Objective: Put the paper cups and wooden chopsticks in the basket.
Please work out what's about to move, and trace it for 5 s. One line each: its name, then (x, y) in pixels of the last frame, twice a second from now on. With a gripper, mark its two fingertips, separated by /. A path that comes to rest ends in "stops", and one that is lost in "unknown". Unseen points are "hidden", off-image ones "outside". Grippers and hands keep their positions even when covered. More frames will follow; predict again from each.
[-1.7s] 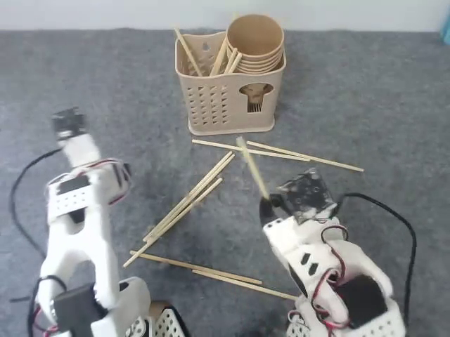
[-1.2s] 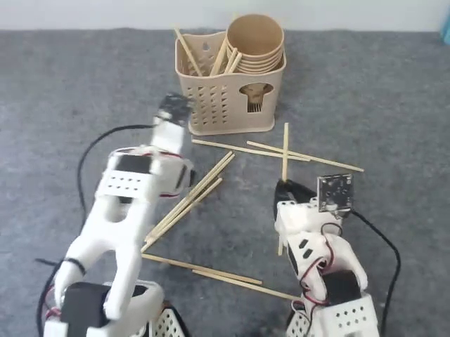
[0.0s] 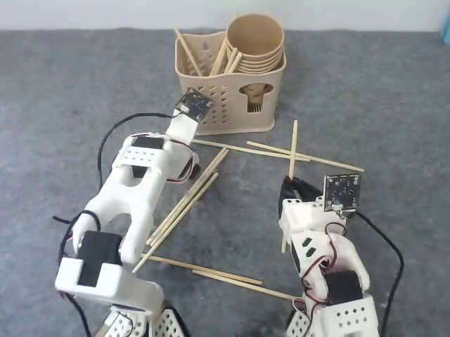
wooden chopstick: (186, 194) (186, 194) (186, 194) (186, 194) (181, 199) (180, 146) (179, 92) (179, 35) (199, 10) (201, 42) (193, 56)
left gripper: (184, 166)/(199, 171) (187, 168)/(203, 174) (190, 171)/(207, 178) (193, 176)/(202, 181) (191, 185)/(197, 187) (185, 136)/(192, 137) (179, 87)/(187, 86) (176, 34)/(184, 32) (197, 2)/(206, 2) (187, 15)/(210, 18) (137, 61)/(185, 66)

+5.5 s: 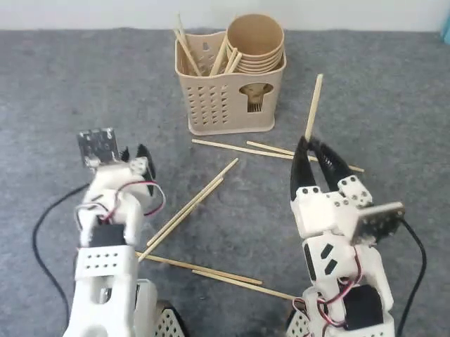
wooden chopstick: (308, 137) (266, 95) (213, 28) (194, 23) (198, 59) stops
wooden chopstick: (305, 157) (305, 157) (305, 157) (305, 157) (305, 157) (305, 157) (305, 157) (306, 158) (311, 163) (317, 171) (327, 189)
left gripper: (127, 147)/(141, 145) (136, 146)/(149, 144) (137, 146)/(150, 143) (137, 145)/(150, 143) (138, 145)/(150, 143) (138, 144)/(150, 143) (137, 144)/(150, 142) (137, 143)/(150, 142) (138, 144)/(150, 142) (138, 144)/(150, 142) (141, 146)/(154, 145)
right gripper: (303, 136)/(311, 138) (261, 95)/(271, 91) (205, 27)/(217, 26) (193, 4)/(210, 2) (209, 11)/(236, 6) (248, 65)/(268, 57) (287, 120)/(300, 109) (318, 165)/(325, 152) (319, 170)/(325, 161) (324, 179)/(328, 174) (339, 202)/(343, 197)

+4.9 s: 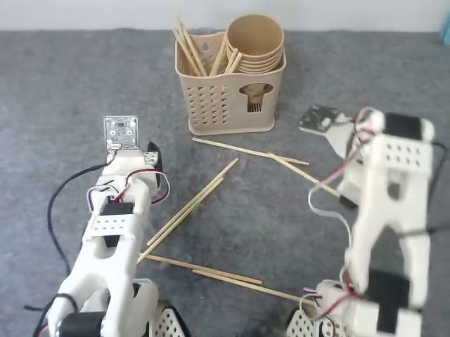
wooden chopstick: (193, 201) (193, 201) (193, 201) (193, 201) (193, 201) (191, 201) (189, 203) (184, 208) (183, 185) (193, 123) hidden
wooden chopstick: (326, 187) (333, 193) (321, 183) (314, 183) (309, 187) stops
left gripper: (138, 144)/(150, 142) (153, 155)/(167, 156) (165, 169)/(182, 175) (176, 182)/(195, 190) (188, 195)/(207, 204) (188, 193)/(203, 200) (188, 195)/(197, 201) (185, 201)/(191, 205) (184, 180)/(190, 183) (186, 128)/(193, 128) (190, 83)/(196, 83)
right gripper: (339, 200)/(343, 194) (338, 209)/(345, 206) (319, 203)/(327, 203) (310, 204)/(319, 205) (307, 208)/(314, 209) stops

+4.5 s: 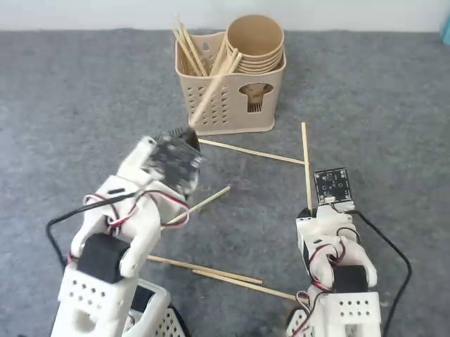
wooden chopstick: (193, 123) hidden hidden hidden (214, 69) (214, 69) (214, 69) (214, 69) (214, 69) (214, 69) hidden
wooden chopstick: (308, 187) (308, 187) (308, 187) (308, 187) (308, 187) (308, 187) (310, 184) (311, 138) (291, 77) (245, 21) (200, 3)
left gripper: (186, 128)/(193, 128) (190, 83)/(196, 83) (193, 37)/(199, 37) (194, 1)/(205, 2) (186, 10)/(216, 15) (153, 63)/(178, 66) (132, 126)/(140, 127) (117, 157)/(122, 156) (114, 163)/(119, 162) stops
right gripper: (307, 208)/(314, 209) (307, 208)/(314, 209) (307, 208)/(314, 209) (307, 208)/(314, 209) (307, 208)/(314, 209) (307, 208)/(314, 209) (307, 204)/(315, 205) (306, 156)/(314, 157) (279, 93)/(291, 94) (234, 33)/(246, 33) (193, 1)/(202, 1)

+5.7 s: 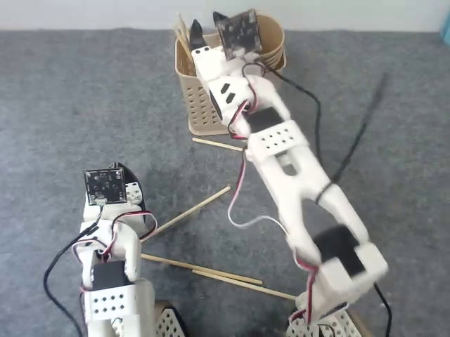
wooden chopstick: (251, 152) (251, 152) (251, 152) (251, 152) (250, 153) (254, 169) (265, 197) (284, 203) (304, 193) (306, 186) (306, 186)
left gripper: (114, 163)/(119, 162) (114, 163)/(119, 162) (115, 164)/(120, 164) (115, 164)/(120, 164) (115, 164)/(120, 164) (115, 164)/(120, 164) (117, 166)/(122, 166) (136, 176)/(145, 178) (162, 190)/(177, 195) (176, 198)/(195, 208) (190, 203)/(206, 216)
right gripper: (195, 19)/(214, 11) (228, 87)/(253, 82) (255, 160)/(269, 147) (255, 159)/(265, 146) (252, 158)/(258, 150) (256, 173)/(261, 169) (270, 204)/(275, 199) (287, 211)/(294, 209) (302, 201)/(310, 201) (304, 196)/(311, 196) (304, 196)/(311, 196)

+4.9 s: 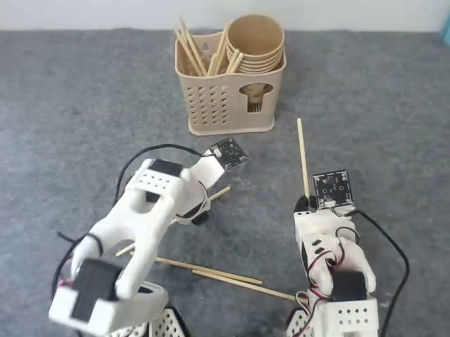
wooden chopstick: (174, 221) (173, 218) (180, 222) (180, 222) (181, 224) (181, 226) (181, 230) hidden (207, 135) hidden hidden
left gripper: (190, 204)/(207, 218) (192, 201)/(200, 209) (194, 196)/(200, 200) (200, 176)/(207, 179) (197, 193)/(203, 198) (194, 211)/(200, 217) (195, 217)/(199, 223) (198, 187)/(203, 191) (203, 122)/(211, 124) (198, 78)/(212, 80) (193, 35)/(213, 36)

